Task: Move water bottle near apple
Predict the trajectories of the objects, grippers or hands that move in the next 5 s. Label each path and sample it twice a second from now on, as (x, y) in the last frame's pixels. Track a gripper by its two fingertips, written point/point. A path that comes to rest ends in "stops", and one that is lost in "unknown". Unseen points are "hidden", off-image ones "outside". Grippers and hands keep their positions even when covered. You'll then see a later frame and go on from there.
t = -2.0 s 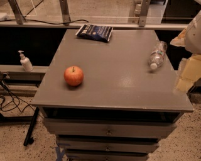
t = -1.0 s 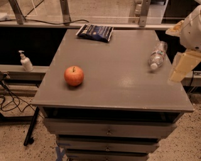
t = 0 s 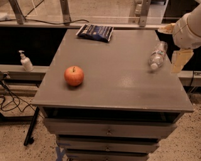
clear plastic water bottle: (158, 55) (158, 55) (158, 55) (158, 55) (158, 55) (158, 55) (158, 55) (158, 55) (160, 56) (159, 56) (152, 52)
robot gripper: (158, 30)/(175, 73) (158, 28)/(174, 70) (159, 21)/(178, 63) (161, 17)/(184, 54) (162, 18)/(188, 50) (162, 27)/(192, 53) (161, 35)/(193, 58) (154, 45)/(184, 64) (153, 51)/(177, 65) (151, 54)/(170, 64) (145, 51)/(161, 60)

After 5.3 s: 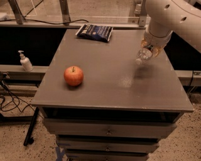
clear plastic water bottle: (147, 50) (145, 52) (138, 57) (129, 70) (123, 80) (121, 74) (118, 66) (111, 62) (103, 62) (99, 64) (97, 65)
robot gripper: (142, 49)/(155, 57) (139, 50)/(153, 58) (133, 53)/(147, 61) (124, 63)/(138, 71) (117, 72)/(132, 80) (114, 67)/(129, 76) (110, 60)/(125, 71) (103, 57)/(118, 67) (95, 56)/(111, 67) (91, 58)/(107, 68) (88, 60)/(104, 69)

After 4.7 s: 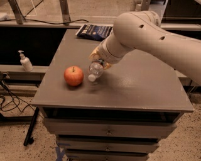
clear plastic water bottle: (98, 64) (96, 66) (95, 67) stops
robot gripper: (90, 59)/(105, 69) (87, 60)/(104, 70) (86, 61)/(103, 72) (81, 57)/(104, 74) (77, 52)/(106, 75) (78, 52)/(108, 75) (78, 52)/(108, 75) (79, 52)/(108, 75) (80, 55)/(109, 75) (92, 42)/(122, 68) (103, 29)/(136, 60)

